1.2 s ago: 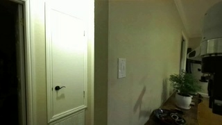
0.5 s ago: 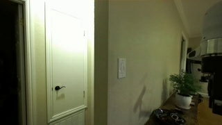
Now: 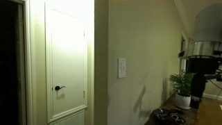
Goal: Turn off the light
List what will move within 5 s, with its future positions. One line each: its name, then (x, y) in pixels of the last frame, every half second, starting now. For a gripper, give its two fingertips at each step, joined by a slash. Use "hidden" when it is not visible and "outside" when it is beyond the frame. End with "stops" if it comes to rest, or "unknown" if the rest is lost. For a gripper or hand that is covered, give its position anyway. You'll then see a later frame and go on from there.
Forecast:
gripper: (195, 103)/(194, 108) (167, 94)/(161, 97) (154, 88)/(148, 91) (151, 88)/(144, 91) (136, 85)/(132, 86) (128, 76)/(128, 76) (125, 72)/(125, 72) (124, 73)/(124, 73) (139, 83)/(139, 83) (154, 95)/(151, 96) (163, 98)/(158, 102)

